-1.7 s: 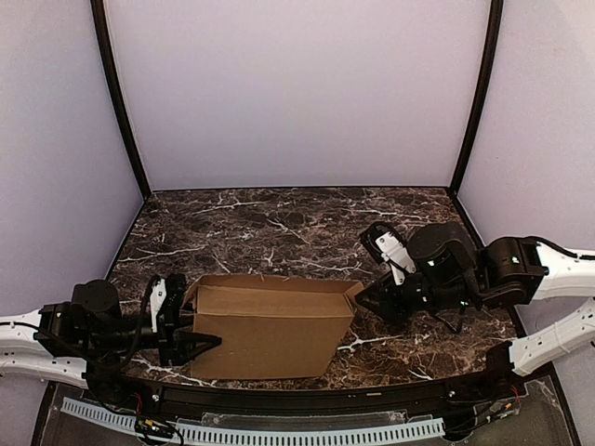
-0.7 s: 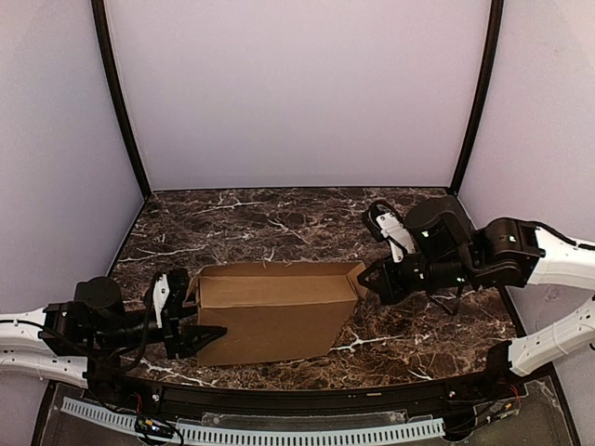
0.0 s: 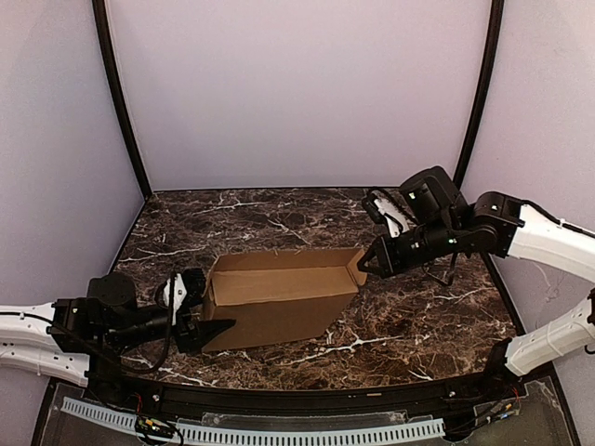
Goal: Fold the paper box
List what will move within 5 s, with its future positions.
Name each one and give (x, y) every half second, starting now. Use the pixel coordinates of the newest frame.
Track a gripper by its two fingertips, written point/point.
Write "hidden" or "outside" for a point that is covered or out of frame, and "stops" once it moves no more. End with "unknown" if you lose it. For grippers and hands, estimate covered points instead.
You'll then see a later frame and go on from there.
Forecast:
brown cardboard box: (279, 295) (279, 292) (279, 290) (279, 292) (283, 294) (287, 292) (288, 289) (286, 289) (283, 295) (283, 303) (286, 307)
robot's left gripper: (221, 294)/(233, 320) (224, 291)/(237, 317) (223, 291)/(236, 316) (220, 294)/(233, 319) (228, 295)/(241, 319) (232, 294)/(245, 319) (231, 292)/(244, 317) (230, 291)/(243, 316) (227, 296)/(239, 320) (228, 303)/(239, 327) (232, 302)/(244, 324)
robot's right gripper: (360, 266)/(360, 266) (355, 260)/(355, 260) (351, 257)/(351, 257) (349, 263)/(349, 263) (354, 261)/(354, 261) (359, 258)/(359, 258) (360, 253)/(361, 253) (359, 250)/(359, 250) (355, 257)/(355, 257) (358, 271)/(358, 271) (358, 272)/(358, 272)

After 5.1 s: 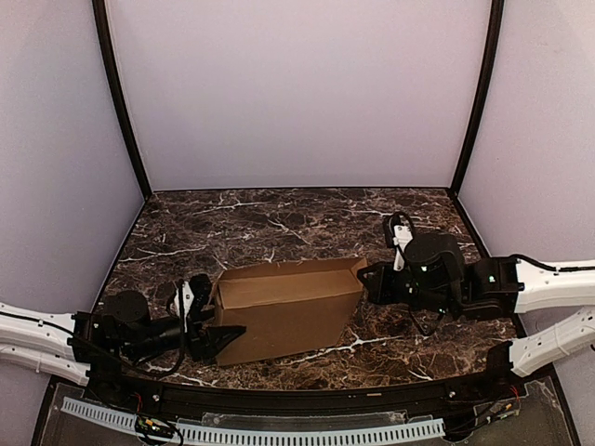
brown cardboard box: (286, 308) (284, 319) (274, 304) (276, 305) (276, 307) (275, 309) stops
robot's right gripper: (358, 275)/(358, 275) (353, 289)/(359, 289) (362, 302)/(390, 288) (312, 271)/(349, 237) (239, 266)/(269, 225) (211, 266)/(236, 232) (215, 279)/(231, 257) (217, 293)/(228, 278) (231, 288)/(245, 271) (315, 252)/(327, 243) (337, 254)/(337, 254)

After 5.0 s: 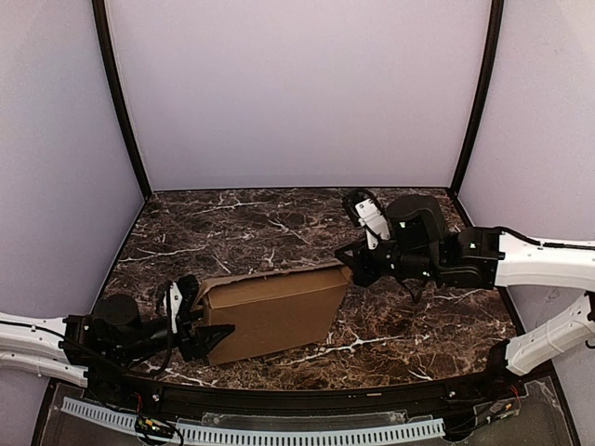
brown cardboard box: (272, 311) (271, 312) (271, 312) (270, 312) (270, 311) (270, 312) (270, 312) (270, 312) (275, 315) (279, 318) (288, 313)
robot's left gripper: (219, 305)/(232, 325) (219, 305)/(232, 326) (220, 306)/(232, 327) (219, 305)/(232, 326) (218, 305)/(231, 326) (218, 305)/(231, 327) (218, 305)/(231, 326) (218, 305)/(231, 327) (219, 305)/(232, 327) (224, 310)/(234, 337) (233, 305)/(244, 333)
robot's right gripper: (337, 254)/(337, 254) (329, 285)/(329, 285) (321, 288)/(321, 288) (346, 268)/(346, 268) (344, 270)/(344, 270) (338, 283)/(338, 283) (336, 242)/(336, 242) (328, 279)/(328, 279) (323, 263)/(323, 262) (301, 280)/(311, 263) (280, 302)/(295, 274)

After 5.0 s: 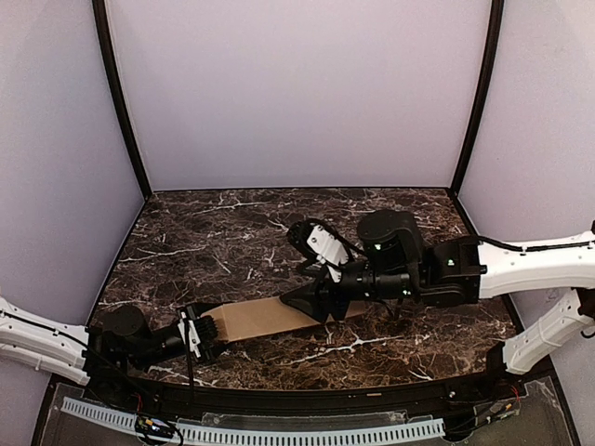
brown cardboard box: (287, 313) (291, 306) (288, 313) (291, 315) (298, 314) (301, 313) (301, 313) (301, 313) (301, 313) (296, 308) (280, 304)
robot's left gripper: (232, 305)/(243, 333) (250, 298)/(259, 326) (243, 312)/(251, 358) (236, 326)/(243, 372) (242, 327)/(249, 374) (236, 324)/(252, 362) (219, 323)/(247, 338) (223, 274)/(256, 287) (247, 293)/(273, 303) (243, 314)/(266, 321) (223, 324)/(248, 327)
robot's right gripper: (282, 300)/(296, 272) (278, 309)/(294, 283) (281, 339)/(295, 314) (273, 339)/(288, 315) (280, 346)/(294, 325) (298, 339)/(313, 318) (309, 329)/(322, 308) (303, 380)/(325, 355) (297, 380)/(324, 358) (305, 355)/(330, 335) (311, 337)/(330, 314)

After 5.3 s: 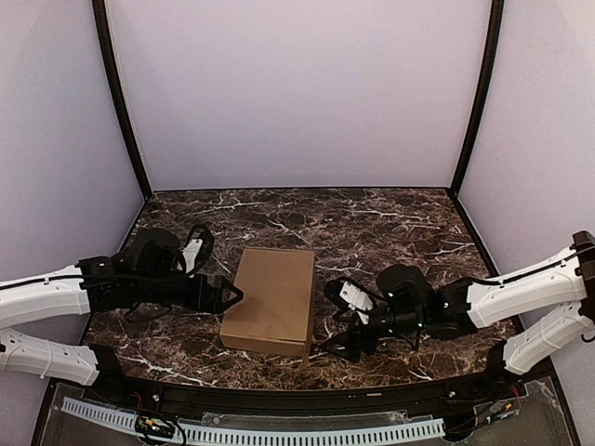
brown cardboard box: (271, 302) (271, 302) (276, 302) (279, 302) (281, 304) (281, 304) (281, 303) (282, 302) (284, 303) (279, 304) (277, 303)
robot's left gripper: (214, 292)/(242, 297) (228, 307)/(248, 314) (234, 315)/(246, 320) (236, 314)/(246, 319) (257, 304)/(264, 308) (261, 322)/(264, 324) (267, 324)/(268, 325) (272, 327)/(272, 327) (280, 331)/(280, 331) (281, 331)/(283, 332) (270, 322)/(288, 334)
robot's right gripper: (321, 348)/(334, 320) (310, 368)/(321, 341) (304, 363)/(317, 337) (307, 362)/(322, 336) (315, 365)/(329, 342) (320, 369)/(328, 357) (318, 355)/(319, 354) (326, 345)/(326, 345) (321, 344)/(321, 344) (327, 331)/(327, 331) (318, 330)/(345, 307)

